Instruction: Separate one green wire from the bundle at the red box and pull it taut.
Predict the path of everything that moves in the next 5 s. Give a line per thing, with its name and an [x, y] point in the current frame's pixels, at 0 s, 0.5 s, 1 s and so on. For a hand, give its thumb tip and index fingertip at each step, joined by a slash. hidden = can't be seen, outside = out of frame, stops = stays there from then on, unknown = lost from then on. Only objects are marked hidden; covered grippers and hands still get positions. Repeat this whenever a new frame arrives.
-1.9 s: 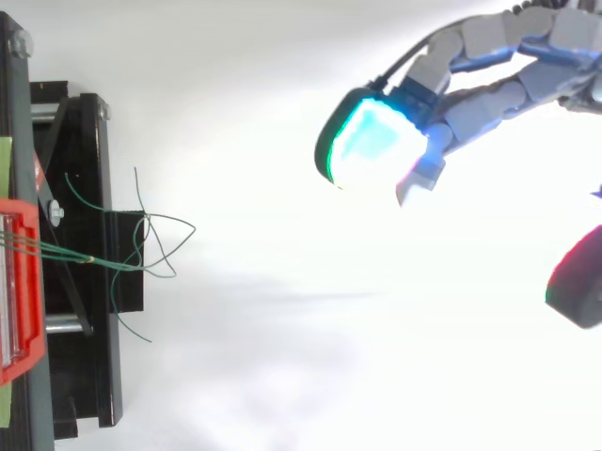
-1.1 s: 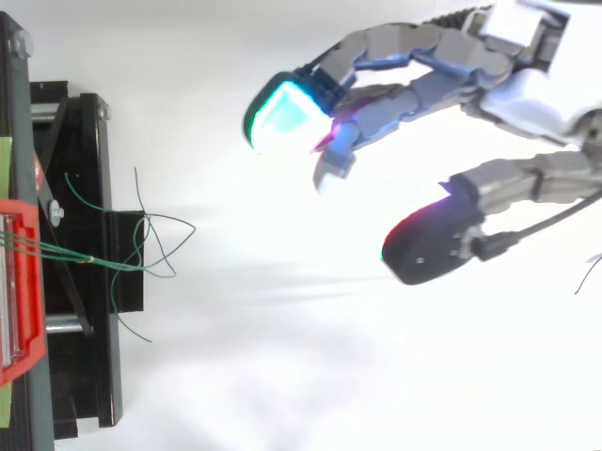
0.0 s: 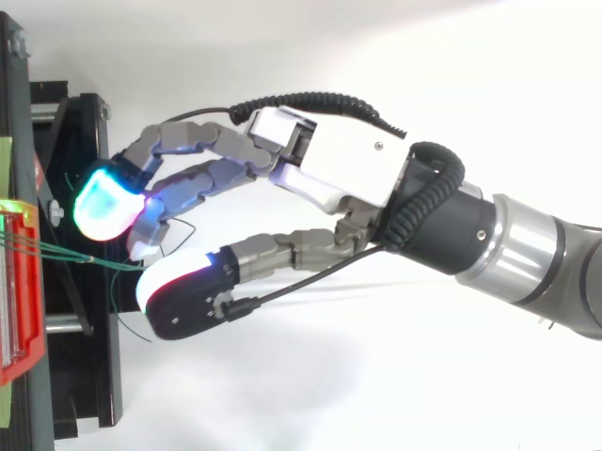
green wire bundle: [105, 256] [100, 287] [101, 308] [103, 327] [108, 348] [103, 351] [98, 350] [104, 355] [123, 369] [138, 361] [146, 349]
robot hand: [142, 305]/[88, 236] [125, 359]/[71, 282] [120, 378]/[71, 305] [119, 390]/[74, 323] [125, 405]/[87, 346] [123, 388]/[84, 335] [116, 374]/[74, 325] [102, 411]/[58, 357] [102, 440]/[67, 390] [117, 422]/[98, 390] [119, 403]/[105, 387]

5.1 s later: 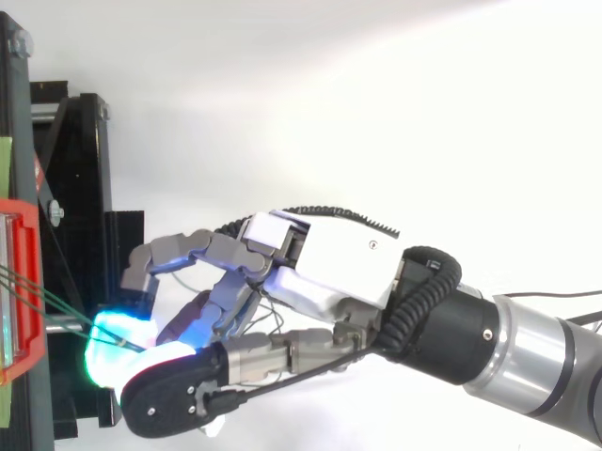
green wire bundle: [147, 347] [143, 357] [144, 339] [149, 329] [156, 318] [157, 304] [158, 300] stops
robot hand: [119, 399]/[105, 386] [99, 427]/[87, 406] [95, 370]/[88, 389] [98, 372]/[92, 377] [116, 385]/[108, 364] [108, 334]/[115, 349] [107, 320]/[116, 345] [110, 332]/[113, 348] [111, 334]/[115, 348] [109, 322]/[124, 343] [117, 344]/[124, 343]

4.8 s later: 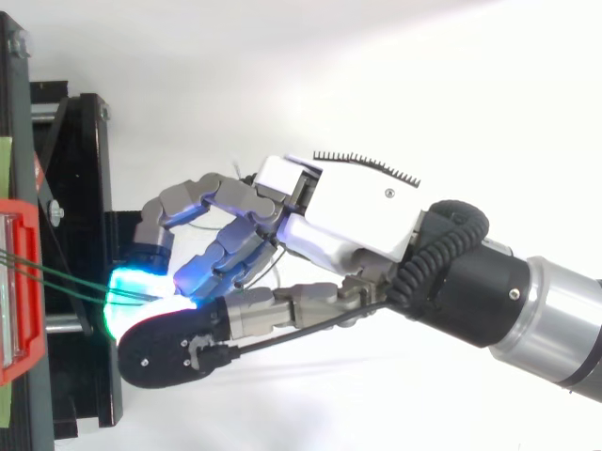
green wire bundle: [158, 297] [158, 299] [158, 300] [158, 299] [158, 296] [158, 295] [158, 295] [159, 291] [160, 286] [162, 273] [162, 274]
robot hand: [117, 355]/[124, 343] [119, 326]/[123, 344] [117, 331]/[125, 342] [120, 344]/[125, 341] [121, 328]/[124, 340] [120, 317]/[126, 334] [122, 323]/[128, 328] [127, 328]/[133, 325] [137, 348]/[137, 321] [129, 288]/[142, 309] [134, 320]/[144, 303]

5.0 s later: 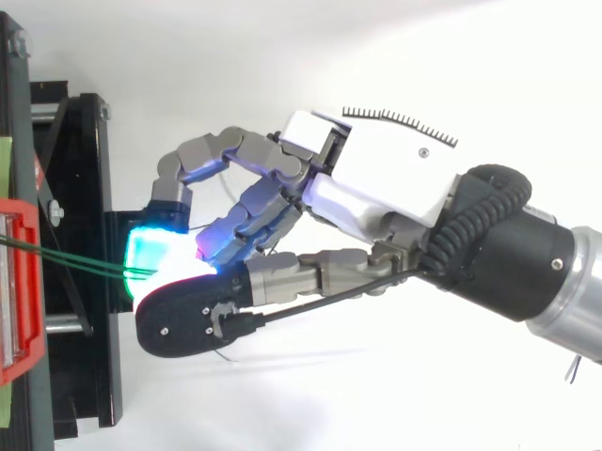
green wire bundle: [162, 274] [163, 273] [163, 271] [164, 273] [164, 277] [164, 279] [164, 280] [164, 281] [164, 283] [164, 288] [167, 288]
robot hand: [134, 320]/[144, 303] [135, 310]/[145, 300] [135, 300]/[145, 296] [140, 302]/[150, 296] [147, 312]/[158, 297] [156, 322]/[162, 293] [168, 334]/[168, 289] [176, 339]/[173, 287] [175, 329]/[173, 287] [172, 315]/[171, 288] [169, 318]/[163, 289]

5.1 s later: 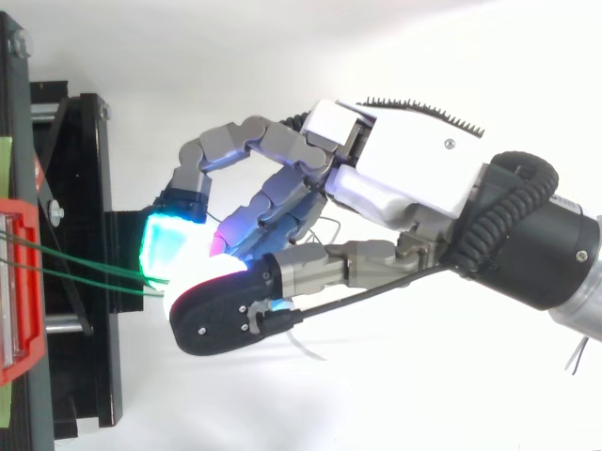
green wire bundle: [167, 288] [171, 290] [171, 293] [171, 293] [171, 298] [173, 298] stops
robot hand: [168, 319]/[161, 289] [170, 339]/[157, 300] [160, 326]/[153, 303] [153, 317]/[152, 303] [158, 331]/[156, 300] [161, 325]/[159, 297] [160, 328]/[159, 303] [159, 333]/[158, 310] [158, 337]/[159, 314] [160, 340]/[160, 313] [162, 338]/[160, 307]

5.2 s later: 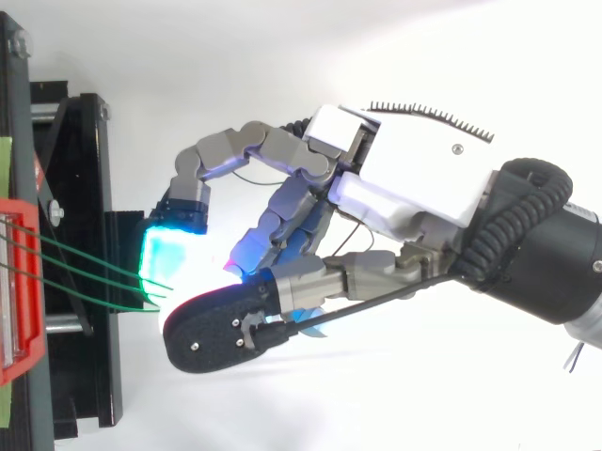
robot hand: [162, 335]/[161, 304] [156, 320]/[152, 297] [150, 303]/[146, 291] [151, 306]/[152, 294] [156, 334]/[160, 306] [150, 312]/[153, 306] [150, 284]/[154, 304] [148, 288]/[159, 307] [147, 292]/[164, 310] [150, 312]/[168, 311] [154, 332]/[172, 313]

